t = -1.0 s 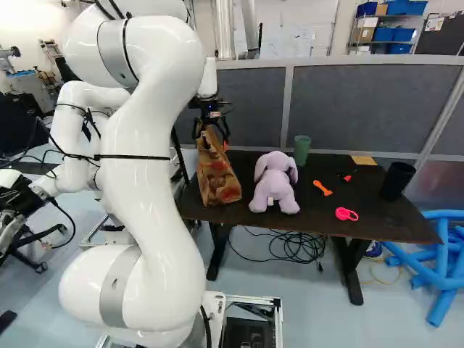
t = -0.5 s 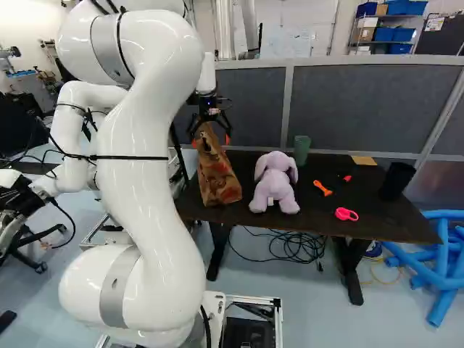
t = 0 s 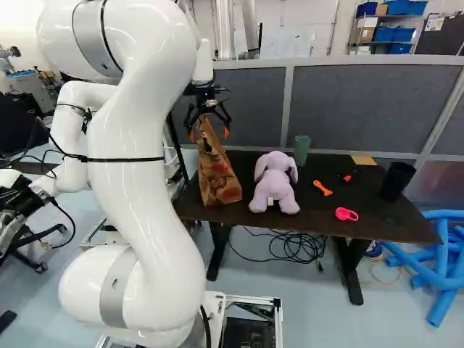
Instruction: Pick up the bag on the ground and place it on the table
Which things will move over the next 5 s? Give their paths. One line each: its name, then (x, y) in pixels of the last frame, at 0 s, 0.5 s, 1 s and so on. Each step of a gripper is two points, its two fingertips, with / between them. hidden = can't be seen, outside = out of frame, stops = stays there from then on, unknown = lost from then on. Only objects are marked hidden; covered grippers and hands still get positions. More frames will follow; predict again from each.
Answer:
brown paper bag: (216, 170) (216, 170) (216, 170) (216, 170) (217, 168) (218, 165) (221, 159) (224, 151) (225, 144) (224, 140) (224, 138)
black gripper with orange fingertips: (192, 141)/(225, 138) (191, 135)/(224, 131) (189, 128)/(222, 123) (188, 125)/(222, 120) stops

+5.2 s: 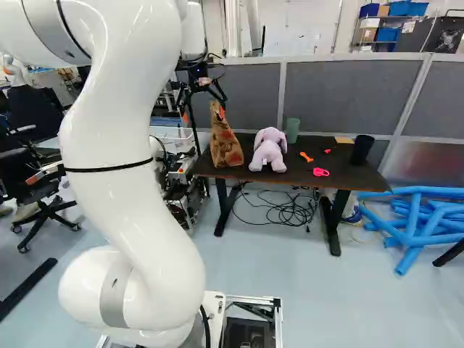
black gripper with orange fingertips: (187, 124)/(221, 119) (188, 125)/(222, 120) (190, 129)/(224, 123) (193, 134)/(225, 127) (196, 142)/(225, 136) (199, 150)/(224, 144) (199, 162)/(222, 156) (198, 175)/(218, 169) (194, 186)/(213, 181) (192, 195)/(208, 190) (189, 201)/(205, 196)

